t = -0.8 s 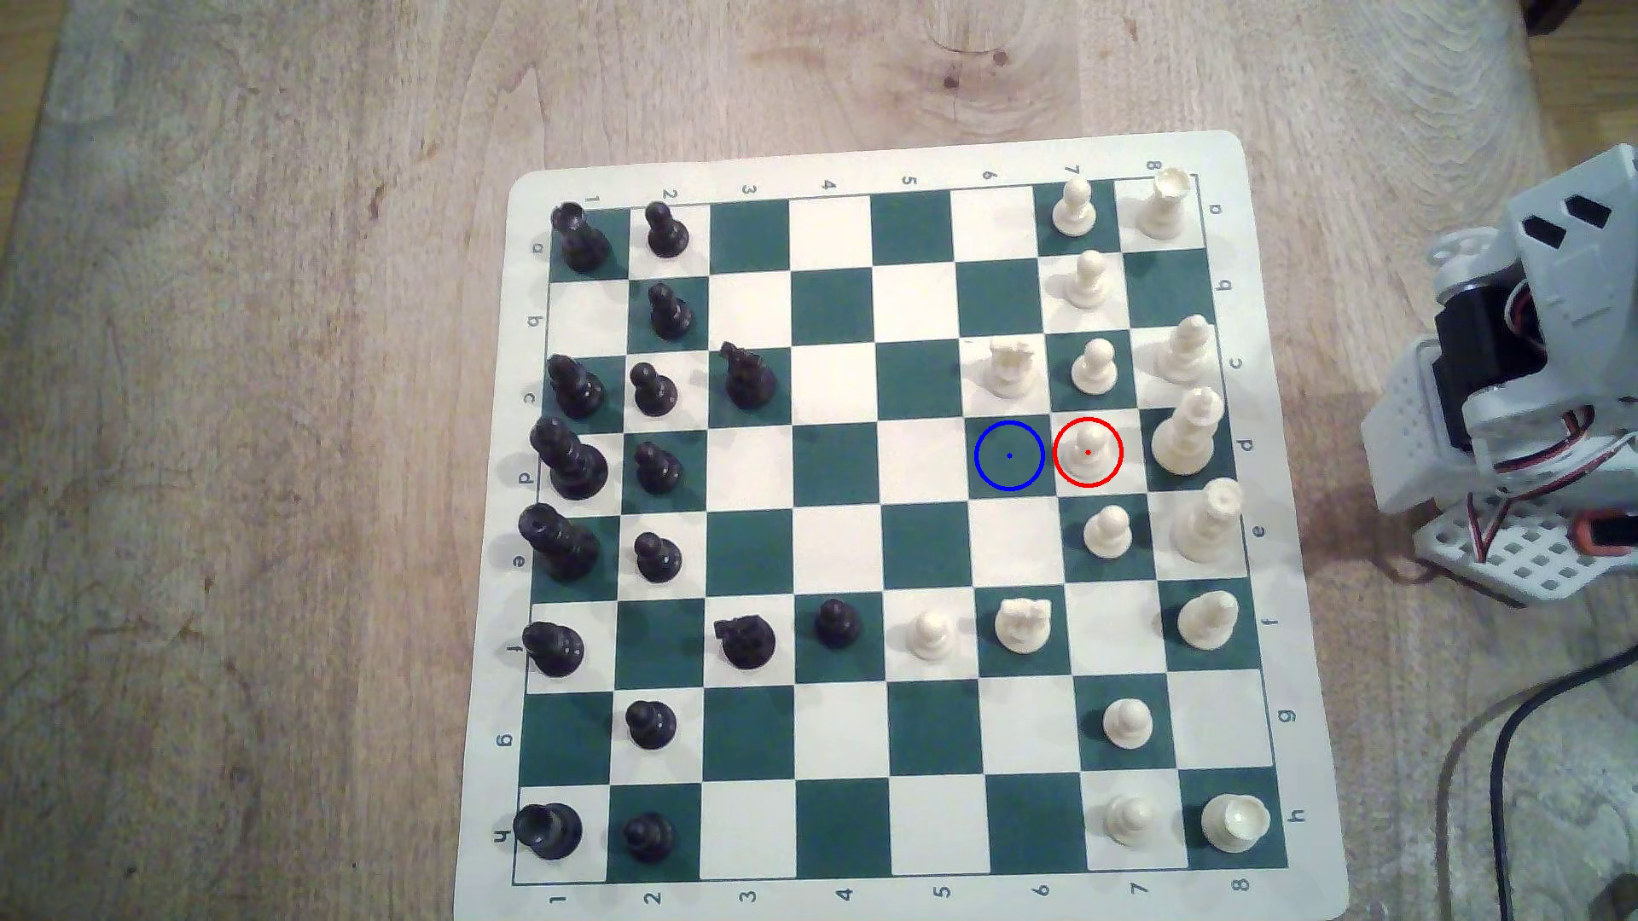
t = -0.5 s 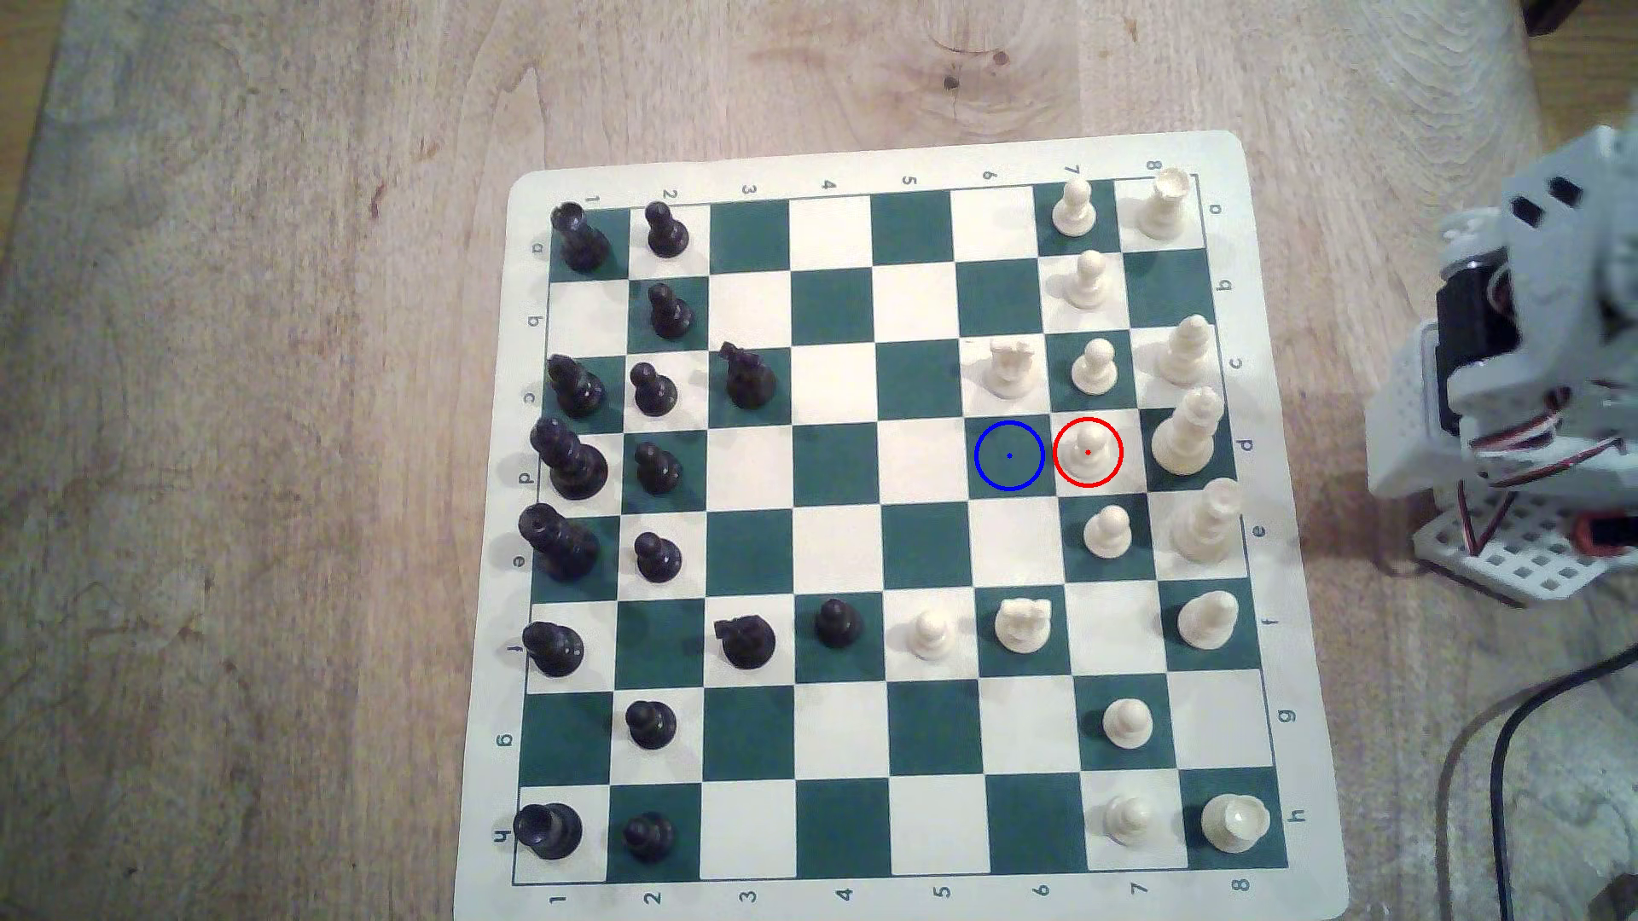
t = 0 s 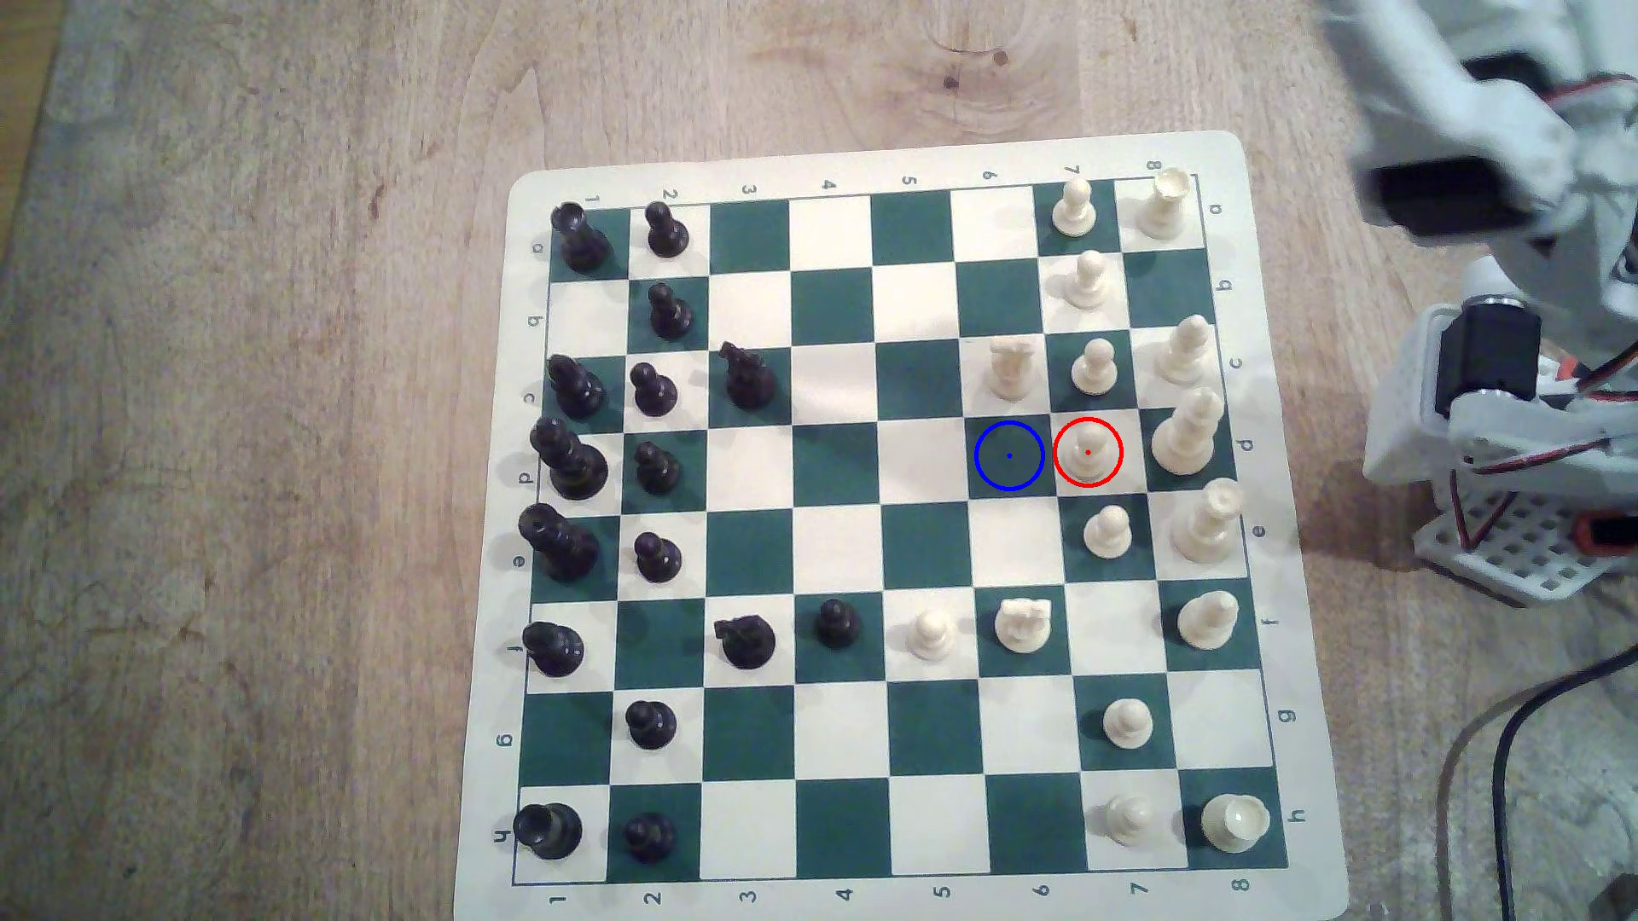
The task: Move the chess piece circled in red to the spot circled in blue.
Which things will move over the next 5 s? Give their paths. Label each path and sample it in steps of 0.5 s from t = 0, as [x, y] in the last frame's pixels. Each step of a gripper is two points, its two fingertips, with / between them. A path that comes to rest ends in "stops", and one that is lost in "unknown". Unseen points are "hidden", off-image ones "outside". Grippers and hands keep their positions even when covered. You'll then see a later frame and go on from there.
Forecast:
white pawn: [1088, 453] [1088, 453] [1088, 453] [1088, 453] [1088, 453] [1088, 453] [1088, 453] hidden hidden hidden [1074, 398]
gripper: outside [1027, 88]/[1027, 88] [1137, 316]/[1137, 316] [1174, 405]/[1167, 432] [1118, 402]/[1108, 447] [1100, 420]/[1090, 463] [1096, 431]/[1086, 469] [1081, 435]/[1074, 462] [1078, 442]/[1075, 457] [1122, 424]/[1118, 439] [1067, 387]/[1063, 403]

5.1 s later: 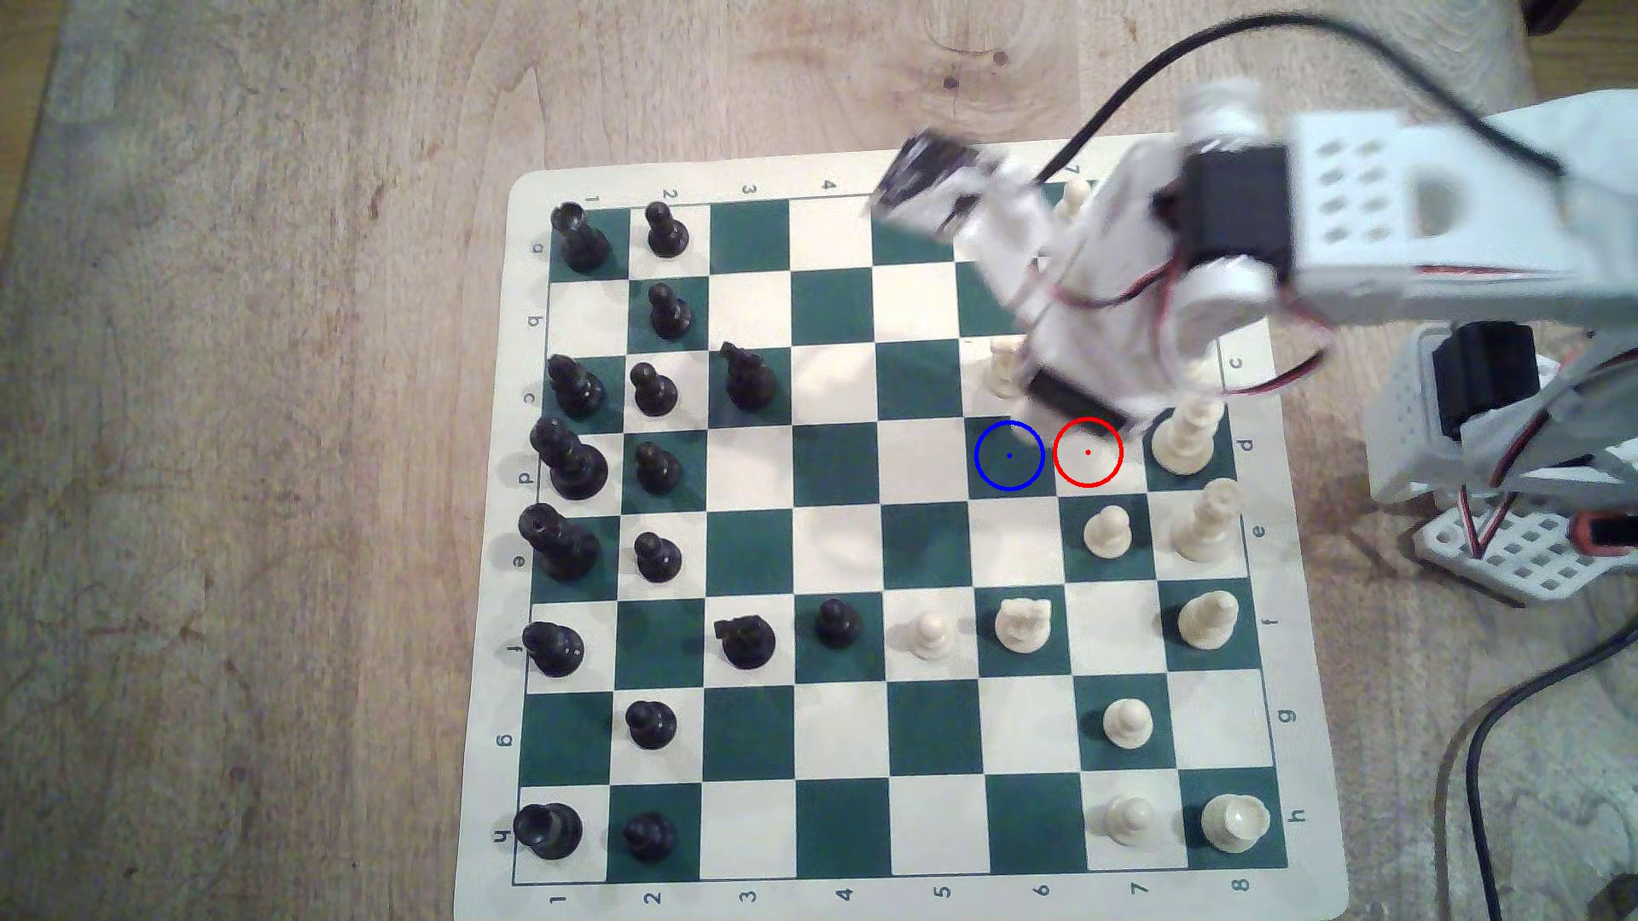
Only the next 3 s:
white pawn: [1055, 397] [1019, 440] hidden hidden hidden hidden [1011, 453]
gripper: [1044, 398]/[1040, 414] [1009, 426]/[1005, 441] [1005, 437]/[1001, 452] [1001, 440]/[997, 455] [1003, 443]/[1000, 458] [1011, 442]/[997, 499] [1073, 449]/[1061, 532]

